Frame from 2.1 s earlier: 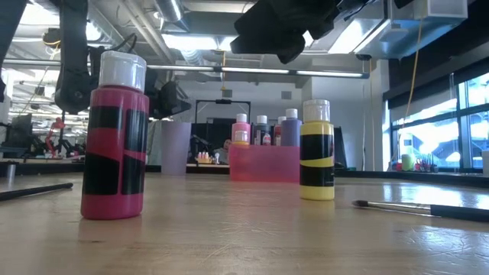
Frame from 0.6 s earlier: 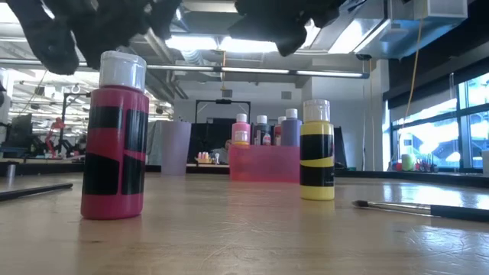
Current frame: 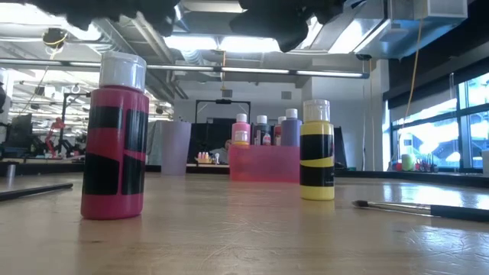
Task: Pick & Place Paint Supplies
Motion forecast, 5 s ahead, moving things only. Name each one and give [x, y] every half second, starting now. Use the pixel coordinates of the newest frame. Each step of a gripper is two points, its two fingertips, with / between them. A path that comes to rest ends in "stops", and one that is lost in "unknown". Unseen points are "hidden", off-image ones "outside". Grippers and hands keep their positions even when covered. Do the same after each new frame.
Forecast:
robot's left gripper: outside [123, 41]/[90, 25] [48, 61]/[4, 32] outside outside outside outside outside outside outside [68, 37]/[44, 28]
robot's right gripper: [239, 4]/[231, 28] [242, 10]/[233, 33] [240, 8]/[232, 32] [236, 1]/[229, 25] outside/[224, 15] outside/[223, 13] outside/[221, 6] outside/[221, 7] outside/[221, 7] outside/[221, 6] outside

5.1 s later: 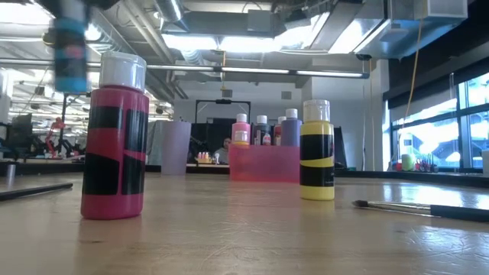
blue paint bottle: [70, 46] [179, 36] [236, 79] [248, 111] [241, 128] [240, 139] [240, 150] [240, 153] stops
robot's left gripper: [86, 29]/[65, 21] [184, 21]/[174, 18] [239, 64]/[231, 61] [250, 97]/[245, 96] [246, 114]/[241, 113] [246, 120]/[241, 118] [244, 140]/[239, 139] [245, 139]/[239, 138] [248, 139]/[242, 136] [250, 139]/[243, 136] [257, 127]/[251, 125]

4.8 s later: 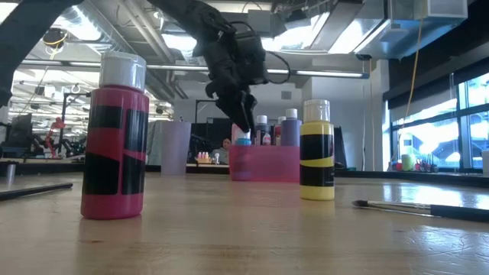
robot's left gripper: [254, 133]/[248, 131] [253, 116]/[247, 118] [188, 85]/[182, 87] [135, 66]/[133, 67] [161, 100]/[157, 97] [192, 72]/[183, 60] [189, 71]/[181, 61] [187, 75]/[178, 64] [187, 75]/[179, 64] [186, 76]/[178, 66] [184, 78]/[176, 68]
robot's right gripper: outside outside outside [392, 11]/[364, 40] [484, 88]/[475, 108] outside outside outside outside outside outside

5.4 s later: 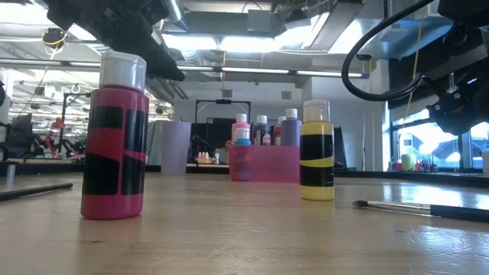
black paintbrush: hidden hidden hidden [374, 15] [286, 9] [252, 14] [242, 18] [242, 20] [245, 22] [236, 39] [197, 42]
robot's left gripper: [184, 78]/[176, 68] [184, 78]/[176, 67] [189, 69]/[179, 58] outside outside outside outside outside outside [249, 10]/[249, 9] [201, 35]/[201, 35]

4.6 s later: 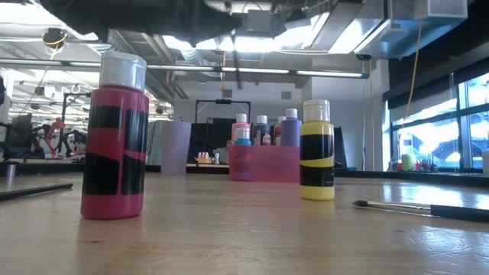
black paintbrush: [234, 43] [188, 41] [162, 62] [164, 86] [169, 112] [171, 128] hidden hidden hidden hidden hidden
robot's left gripper: [242, 24]/[242, 24] [195, 33]/[195, 32] [162, 54]/[163, 53] [171, 84]/[171, 83] [177, 105]/[178, 105] [183, 113]/[184, 113] [185, 109]/[189, 109] [192, 72]/[196, 63] outside outside [205, 6]/outside
robot's right gripper: outside outside outside [251, 2]/[259, 9] [256, 9]/[263, 15] [259, 13]/[266, 18] [261, 16]/[268, 21] [262, 16]/[270, 21] outside/[283, 1] outside [329, 14]/[338, 41]

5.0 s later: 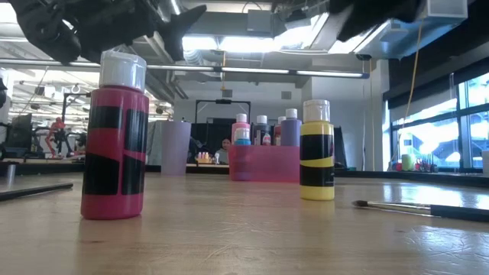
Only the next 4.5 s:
yellow paint bottle: [316, 150] [316, 150] [317, 150] [320, 150] [322, 150] [320, 144] [311, 129] [303, 114] [301, 120] [302, 137]
robot's left gripper: [205, 6]/outside [206, 8]/outside [204, 8]/outside [203, 9]/outside [200, 6]/outside [201, 7]/outside [205, 41]/[192, 21] [203, 71]/[194, 56] [202, 77]/[194, 62] [201, 79]/[193, 65]
robot's right gripper: [329, 14]/[338, 41] [304, 85]/[329, 99] [298, 127]/[326, 133] [293, 134]/[320, 138] [303, 137]/[318, 140] [310, 132]/[321, 134] [298, 79]/[307, 80] [294, 94]/[301, 93] [290, 120]/[297, 120] [293, 137]/[302, 136]

